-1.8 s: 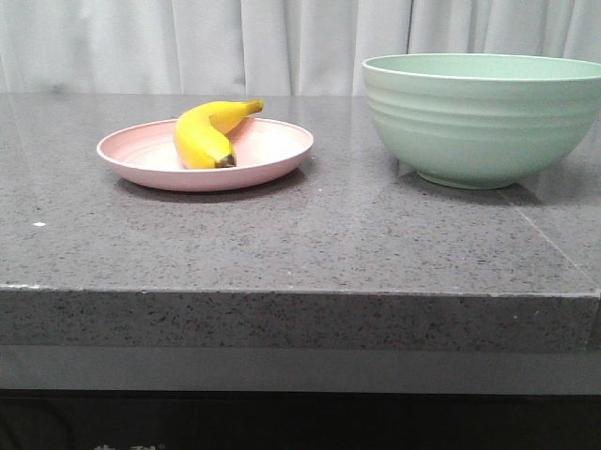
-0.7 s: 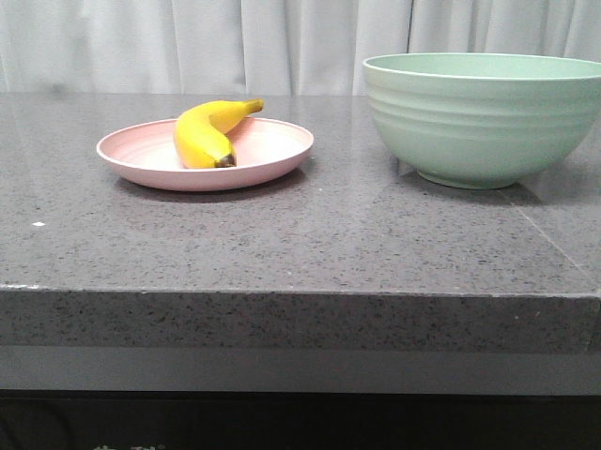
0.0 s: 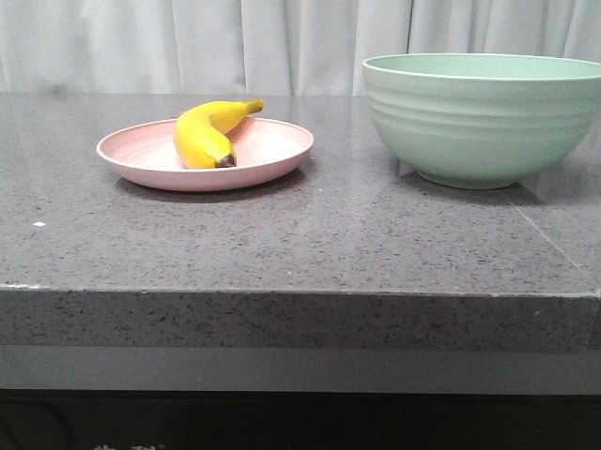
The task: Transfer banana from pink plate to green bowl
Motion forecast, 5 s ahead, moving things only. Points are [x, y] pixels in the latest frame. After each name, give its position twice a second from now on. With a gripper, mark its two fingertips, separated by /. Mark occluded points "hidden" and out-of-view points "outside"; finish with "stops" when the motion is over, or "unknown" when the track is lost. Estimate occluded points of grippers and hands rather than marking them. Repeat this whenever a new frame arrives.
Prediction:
yellow banana: [208, 130] [208, 130] [208, 130] [208, 130] [208, 130] [208, 130] [210, 132] [190, 62] [173, 4] hidden [38, 4]
left gripper: outside outside outside outside [107, 73]/[206, 70] [145, 143]/[234, 145] [168, 158]/[236, 157] outside outside outside outside

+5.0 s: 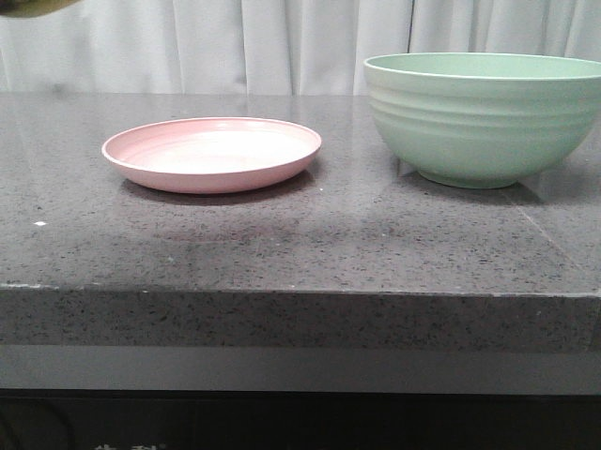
yellow banana: [38, 4] [75, 8] [112, 12] [143, 16] [144, 18] [144, 21] [181, 29] [339, 19] [451, 27] [483, 57] [502, 74]

